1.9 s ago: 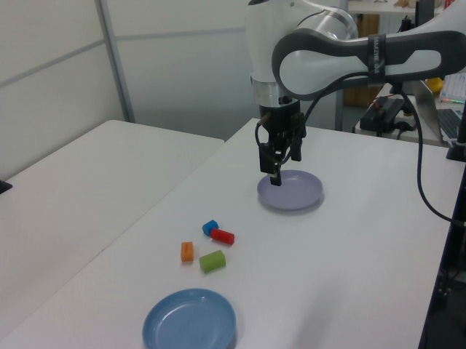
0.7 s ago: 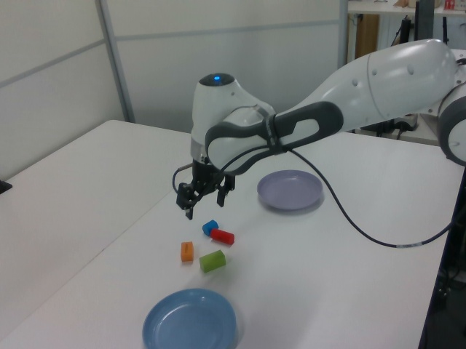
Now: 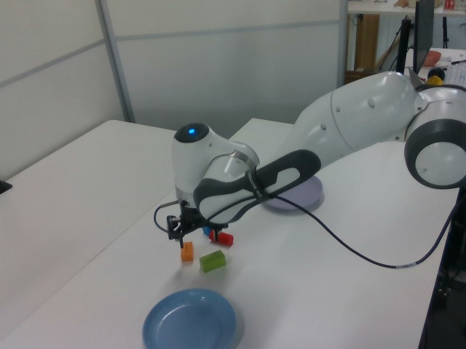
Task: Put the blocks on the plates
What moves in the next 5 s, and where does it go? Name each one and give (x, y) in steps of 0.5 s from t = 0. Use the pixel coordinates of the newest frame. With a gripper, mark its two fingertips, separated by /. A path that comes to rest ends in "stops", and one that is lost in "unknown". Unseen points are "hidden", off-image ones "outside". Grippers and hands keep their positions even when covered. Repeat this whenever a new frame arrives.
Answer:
orange block: (187, 252) (187, 252) (189, 251) (184, 241) (178, 264) (178, 288) (184, 309) (186, 316) stops
gripper: (215, 237)/(184, 244) (205, 247)/(176, 253) (195, 249)/(183, 252) (193, 235)/(181, 239) (184, 248)/(175, 255) (180, 288)/(174, 298) (187, 295)/(179, 309) (193, 264)/(179, 292) (210, 232)/(209, 257) (217, 250)/(219, 266) (219, 253)/(221, 262)

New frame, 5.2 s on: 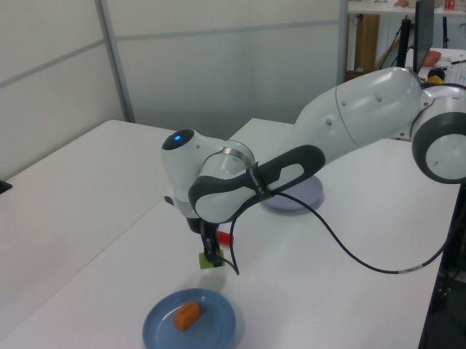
green block: (211, 260) (193, 300) (187, 330) (189, 334) stops
red cylinder block: (222, 237) hidden hidden hidden (222, 237) (222, 237) (224, 232) (243, 211) (274, 181) (286, 181) (291, 182)
gripper: (219, 254)/(219, 263) (200, 296)/(194, 307) (195, 326)/(190, 339) (196, 309)/(184, 338) (218, 236)/(197, 260) (233, 223)/(212, 240) (226, 232)/(217, 239) (236, 205)/(228, 211) (278, 176)/(271, 180) (289, 178)/(282, 183) (293, 170)/(279, 179)

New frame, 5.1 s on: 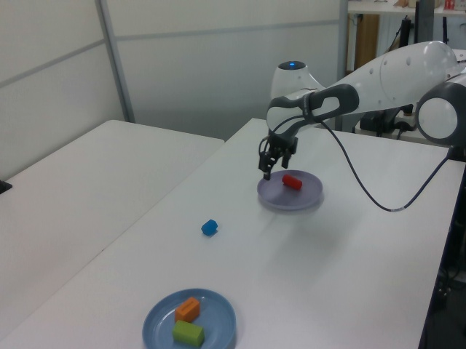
blue block: (210, 228) (210, 228) (210, 228) (209, 228) (213, 209) (269, 188) (286, 189) (287, 195) stops
gripper: (286, 167)/(270, 178) (241, 191)/(224, 206) (221, 212)/(202, 227) (213, 222)/(205, 229) (216, 208)/(208, 214) (275, 181)/(268, 187) (291, 177)/(285, 183) (290, 178)/(281, 188) (269, 171)/(252, 187) (259, 166)/(239, 183) (252, 159)/(232, 178)

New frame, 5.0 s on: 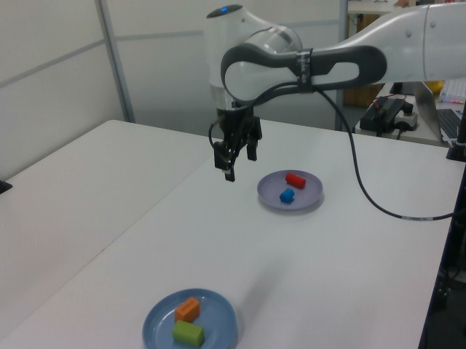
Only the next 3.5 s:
gripper: (252, 159)/(232, 178) (272, 141)/(250, 159) stops

